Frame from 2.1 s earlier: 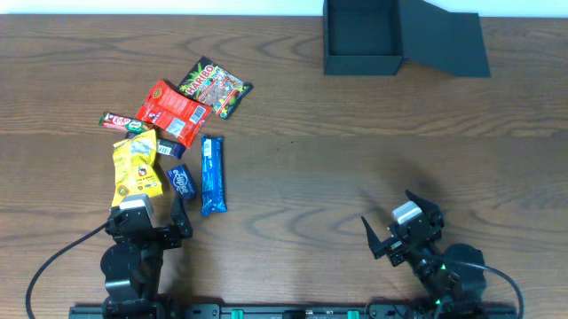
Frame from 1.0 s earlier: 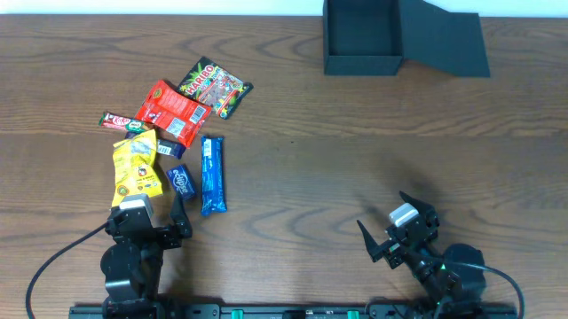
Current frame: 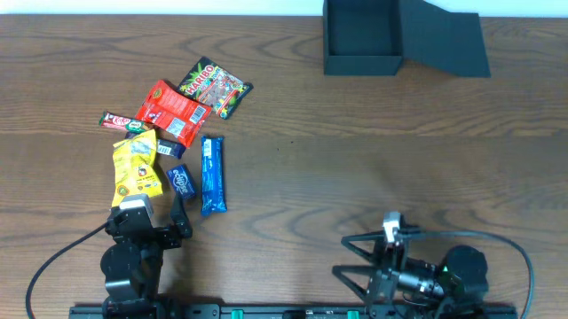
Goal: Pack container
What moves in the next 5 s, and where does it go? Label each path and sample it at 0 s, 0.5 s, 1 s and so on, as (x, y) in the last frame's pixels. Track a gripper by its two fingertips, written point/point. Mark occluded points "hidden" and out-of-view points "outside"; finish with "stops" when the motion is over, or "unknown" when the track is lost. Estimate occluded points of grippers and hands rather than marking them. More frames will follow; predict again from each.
black box with hinged lid: (402, 38) (402, 38) (402, 38) (402, 38) (402, 38) (402, 38) (398, 40) (390, 44) (345, 79) (323, 98) (325, 115)
robot's right gripper: (335, 269)/(343, 242) (337, 218)/(346, 208) (347, 131)/(383, 143) (355, 75)/(389, 99) (361, 39)/(379, 69) (373, 47)/(381, 68) (376, 61)/(377, 65) (376, 81)/(377, 82) (376, 107)/(376, 107) (373, 104)/(373, 104) (373, 120)/(373, 120)

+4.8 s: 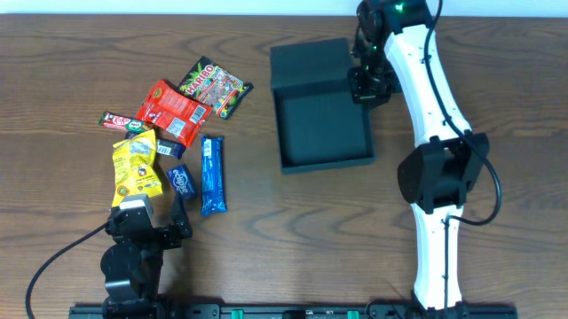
black box with hinged lid: (319, 106) (332, 129) (324, 131) stops
robot's left gripper: (133, 201)/(177, 193) (133, 201)/(177, 193) (133, 201)/(177, 193) (133, 201)/(177, 193) (133, 201)/(177, 193) (133, 201)/(177, 193) (133, 201)/(177, 193) (167, 201)/(193, 188) (162, 190)/(194, 176) (175, 98)/(215, 97) (208, 89)/(244, 96)
robot's right gripper: (366, 109)/(366, 109) (383, 126)/(383, 126) (366, 154)/(366, 154) (365, 154)/(365, 154) (348, 152)/(384, 152) (351, 78)/(398, 77) (371, 37)/(428, 27) (367, 49)/(422, 34) (355, 50)/(406, 31) (368, 39)/(421, 21) (388, 38)/(438, 26)

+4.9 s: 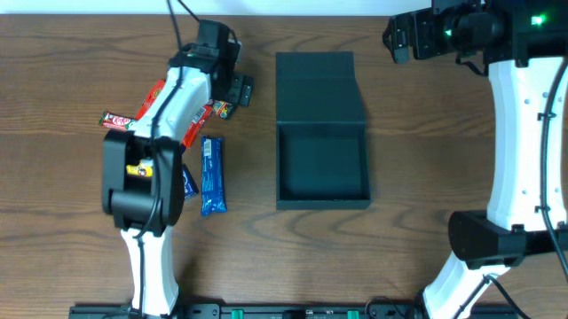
Haribo candy bag: (215, 88) (215, 88) (215, 87) (216, 77) (254, 100) (285, 131) (295, 149) (306, 167) (308, 174) stops
robot's left gripper: (207, 84)/(244, 93) (211, 94)/(235, 98) (222, 95)/(224, 95) (221, 92)/(222, 92) (270, 86)/(271, 87) (292, 153)/(292, 154) (303, 178)/(303, 178) (309, 181)/(309, 182) (306, 180)/(307, 182) (294, 163)/(313, 194) (307, 172)/(307, 173)
robot's right gripper: (386, 38)/(436, 26) (388, 41)/(438, 29) (388, 41)/(438, 29) (391, 35)/(442, 24) (476, 22)/(537, 21) (520, 31)/outside (512, 32)/outside (511, 32)/outside (509, 30)/outside stops

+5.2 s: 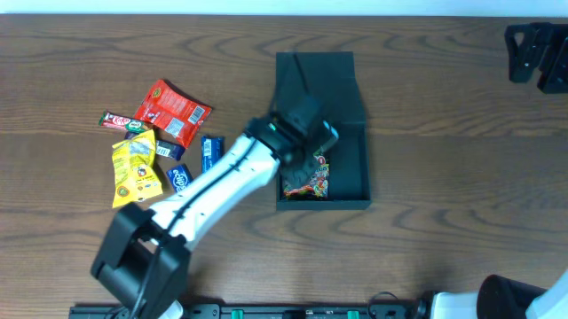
yellow snack bag: (136, 168) (136, 168) (136, 168) (136, 168) (136, 168) (133, 165) (149, 150) (248, 100) (323, 142) (364, 146) (346, 139)
robot's left gripper: (295, 161)/(296, 162) (183, 96)/(184, 96) (167, 137)/(168, 137) (101, 183)/(134, 167) (115, 185)/(150, 171) (131, 177)/(134, 175) (115, 155)/(119, 153) (239, 115)/(243, 115) (308, 150)/(311, 151) (341, 155)/(344, 156) (339, 147)/(343, 147)
robot's right gripper: (508, 30)/outside (508, 30)/outside (502, 32)/outside (498, 31)/(565, 29) (498, 28)/(565, 25) (498, 28)/(565, 25) (498, 28)/(565, 25) (510, 28)/outside (529, 30)/outside stops

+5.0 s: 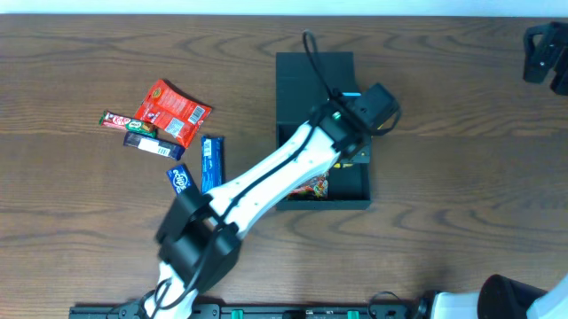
yellow snack bag: (346, 139) (338, 144) (339, 155) (340, 162) (341, 166) stops
robot's left gripper: (339, 147)/(343, 147) (334, 155)/(337, 155) (334, 166)/(338, 166) (335, 173)/(339, 173) (316, 170)/(355, 165) (331, 158)/(331, 158) (337, 167)/(338, 167) (324, 155)/(325, 155) (179, 77)/(189, 72) (154, 114)/(183, 87) (168, 127)/(190, 104)

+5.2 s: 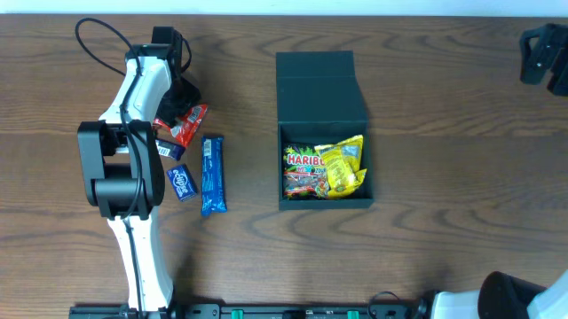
red snack bag: (171, 113) (165, 117) (182, 90) (276, 125) (299, 160) (303, 162) (303, 164) stops
robot's left gripper: (173, 122)/(186, 109) (169, 126)/(175, 121) (197, 91)/(205, 88) (285, 130)/(293, 130) (303, 161)/(311, 162) (301, 169)/(308, 170) (288, 168)/(319, 173) (271, 123)/(309, 123) (147, 112)/(181, 97) (186, 178)/(222, 168) (187, 175)/(227, 165)
robot's right gripper: (524, 36)/outside (525, 34)/outside (526, 33)/outside (552, 32)/outside (553, 31)/outside (553, 31)/outside (553, 31)/outside (562, 34)/outside (520, 59)/(520, 59) stops

